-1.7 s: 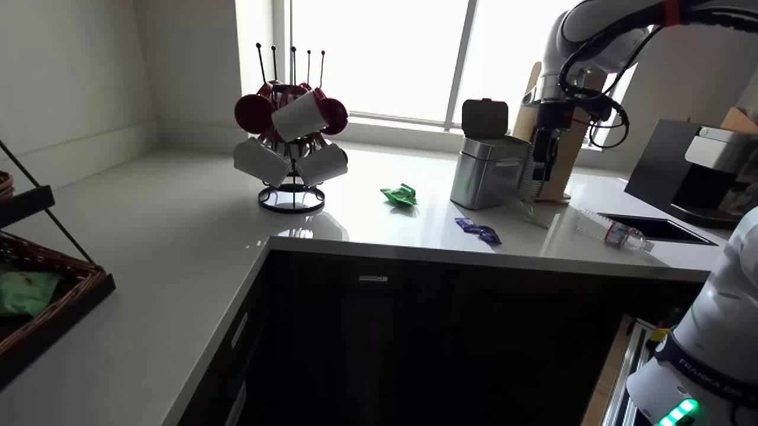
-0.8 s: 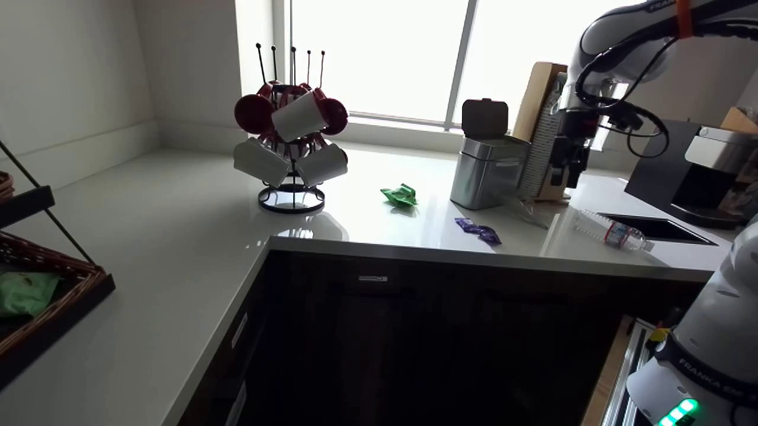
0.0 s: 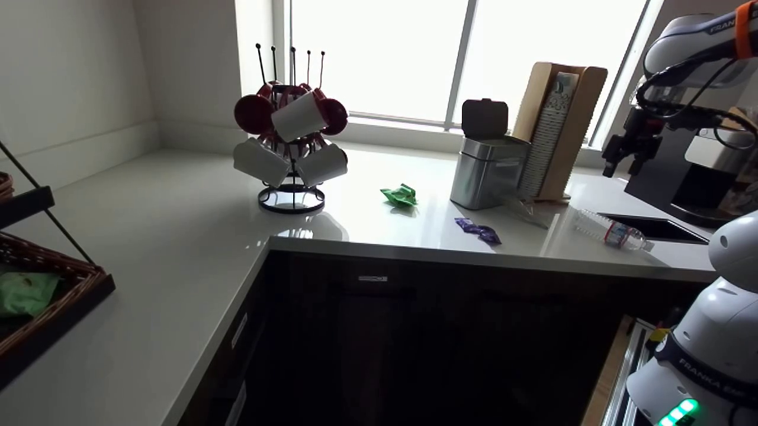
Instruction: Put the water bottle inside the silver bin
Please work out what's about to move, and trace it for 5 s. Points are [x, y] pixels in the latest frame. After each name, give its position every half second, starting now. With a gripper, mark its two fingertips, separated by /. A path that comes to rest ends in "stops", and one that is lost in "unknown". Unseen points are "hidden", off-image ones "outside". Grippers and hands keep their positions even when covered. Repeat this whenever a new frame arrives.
gripper: [632, 175]/[609, 177] [631, 175]/[608, 177] [628, 188]/[613, 191] [628, 204]/[617, 209] [631, 211]/[618, 220] [628, 212]/[615, 222] [637, 225]/[626, 234] [657, 233]/[649, 245] [661, 240]/[655, 252] [654, 248]/[651, 253] [653, 250]/[650, 254]

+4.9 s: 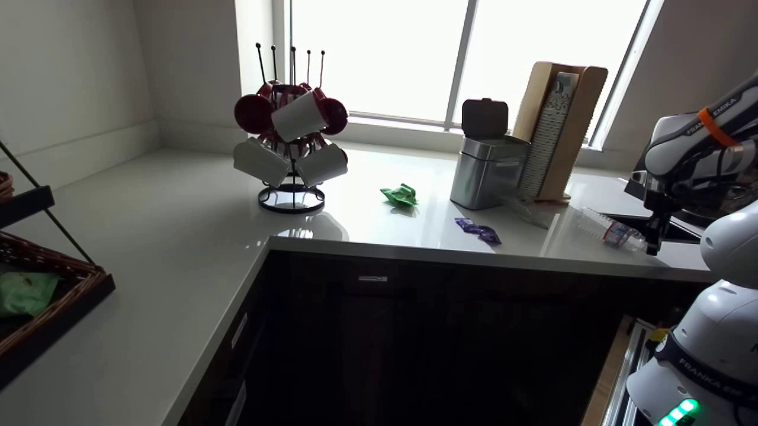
clear plastic water bottle: [612, 231] [601, 199] [587, 167] [561, 133] [551, 114] [542, 104] [529, 107] [515, 115] [509, 118] hidden hidden
gripper: [653, 250]/[651, 254] [648, 225]/[647, 230] [628, 182]/[630, 188] [598, 143]/[601, 149] [589, 115]/[593, 122] [576, 90]/[581, 97] [562, 86]/[568, 94] [545, 90]/[550, 97] [538, 96]/[544, 103] [533, 90]/[548, 109] [537, 88]/[551, 111]

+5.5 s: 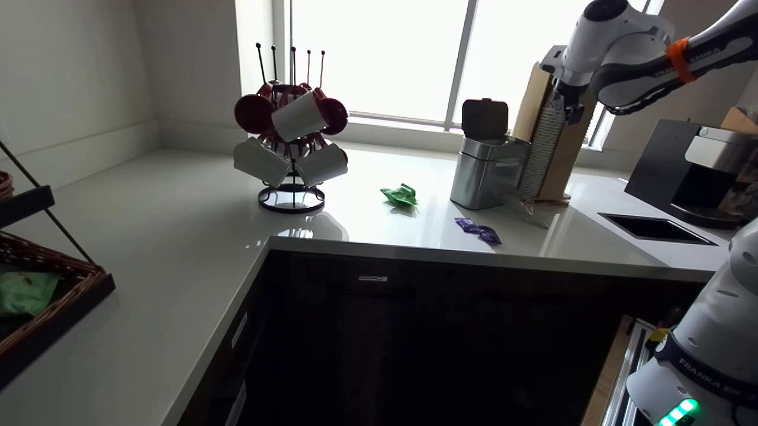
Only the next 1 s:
gripper: [557, 100]/[566, 124] [580, 113]/[587, 132] [583, 130]/[584, 143]

